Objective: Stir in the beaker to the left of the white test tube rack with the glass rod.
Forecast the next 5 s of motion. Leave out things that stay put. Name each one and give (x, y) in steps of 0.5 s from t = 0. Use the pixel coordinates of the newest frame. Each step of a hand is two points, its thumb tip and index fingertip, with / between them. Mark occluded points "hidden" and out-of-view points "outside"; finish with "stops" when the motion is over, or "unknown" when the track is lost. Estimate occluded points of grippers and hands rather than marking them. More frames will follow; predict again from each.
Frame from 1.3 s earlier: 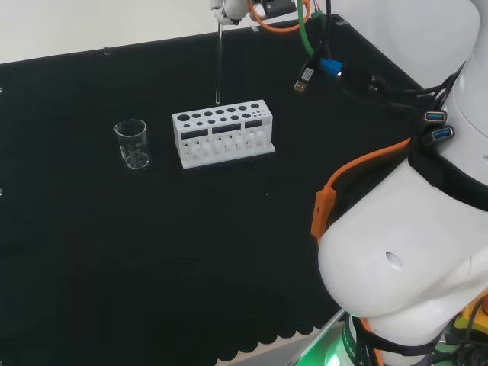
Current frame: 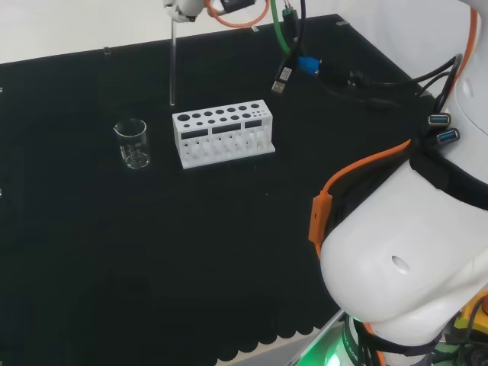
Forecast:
glass rod: (173, 61) (143, 68) (130, 75) (121, 82) (125, 84) (135, 96) (137, 107) (127, 110) (124, 107) (132, 102) (138, 103)
robot hand: (179, 19)/(171, 13) (147, 25)/(138, 19) (132, 34)/(124, 27) (122, 43)/(114, 37) (127, 47)/(119, 40) (137, 62)/(128, 55) (140, 74)/(131, 67) (131, 77)/(122, 71) (126, 74)/(118, 68) (136, 70)/(127, 64) (142, 70)/(134, 64)

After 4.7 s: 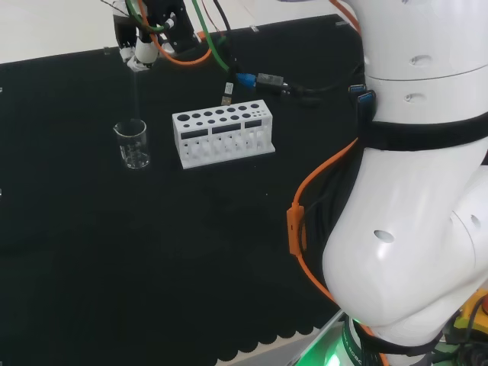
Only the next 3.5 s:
glass rod: (136, 101) (140, 104) (138, 116) (127, 115) (123, 113) (121, 111) (126, 104) (139, 108)
robot hand: (140, 69)/(131, 63) (144, 72)/(136, 66) (145, 85)/(136, 79) (131, 83)/(123, 77) (126, 81)/(118, 75) (124, 79)/(115, 72) (129, 72)/(120, 66) (142, 76)/(133, 70)

